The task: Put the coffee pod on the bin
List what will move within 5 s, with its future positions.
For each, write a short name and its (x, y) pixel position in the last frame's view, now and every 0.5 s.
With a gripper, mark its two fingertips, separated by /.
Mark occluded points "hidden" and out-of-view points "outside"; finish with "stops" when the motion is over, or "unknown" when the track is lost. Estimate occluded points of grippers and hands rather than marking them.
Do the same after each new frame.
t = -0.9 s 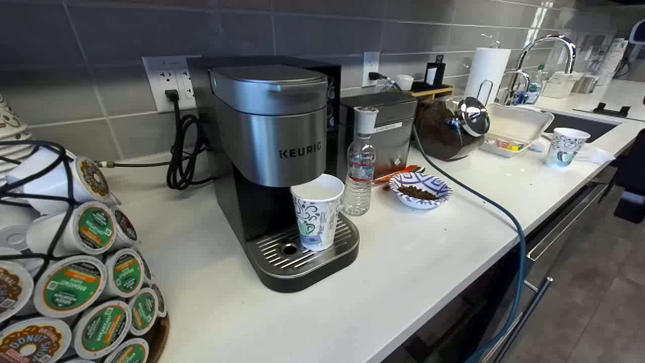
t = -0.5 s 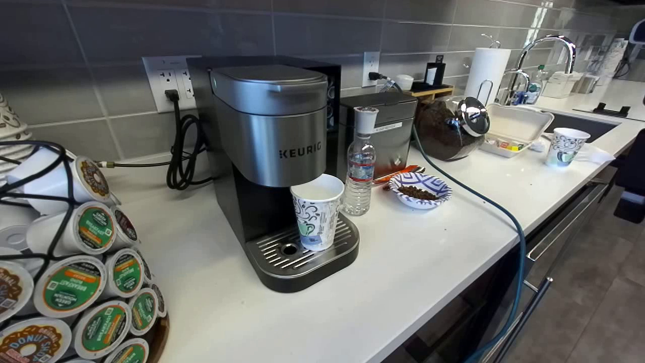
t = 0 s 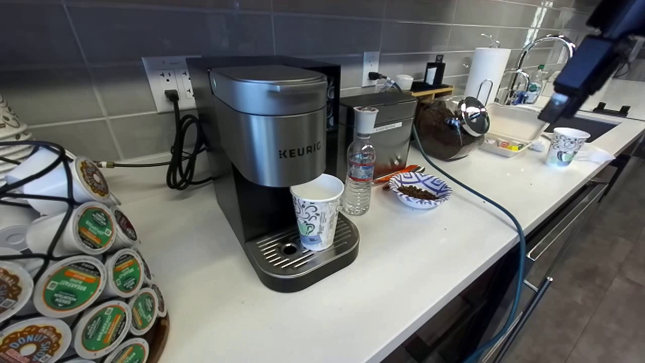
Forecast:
gripper: (562, 117)/(546, 122) (479, 93)/(477, 95) (444, 94)/(443, 94) (420, 86)/(415, 85) (415, 83)/(411, 83) (405, 108)/(395, 110) (393, 98)/(380, 99) (382, 102)/(368, 105) (376, 104)/(361, 109) (372, 106)/(357, 112) (373, 107)/(357, 113)

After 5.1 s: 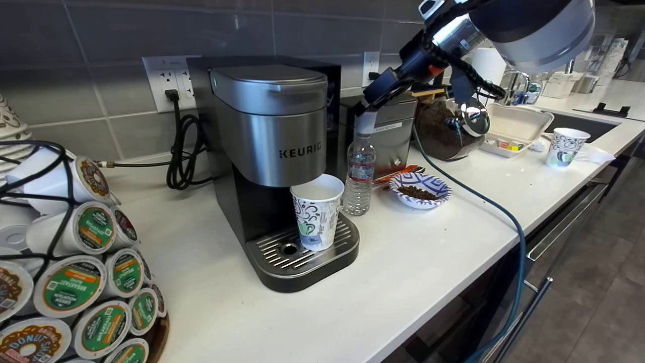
white coffee pod: (365, 120) (365, 119) (373, 103) (413, 102) (446, 100) (423, 92) (397, 83) (382, 81) (378, 86) (376, 92) (376, 92)
gripper: (372, 108)/(357, 114) (365, 112)/(356, 116) (373, 96)/(363, 98) (426, 92)/(415, 90) (451, 95)/(438, 92) (429, 79)/(417, 78) (400, 65)/(389, 65) (382, 79)/(371, 79) (380, 81)/(368, 81) (384, 77)/(365, 77) (394, 52)/(372, 50)

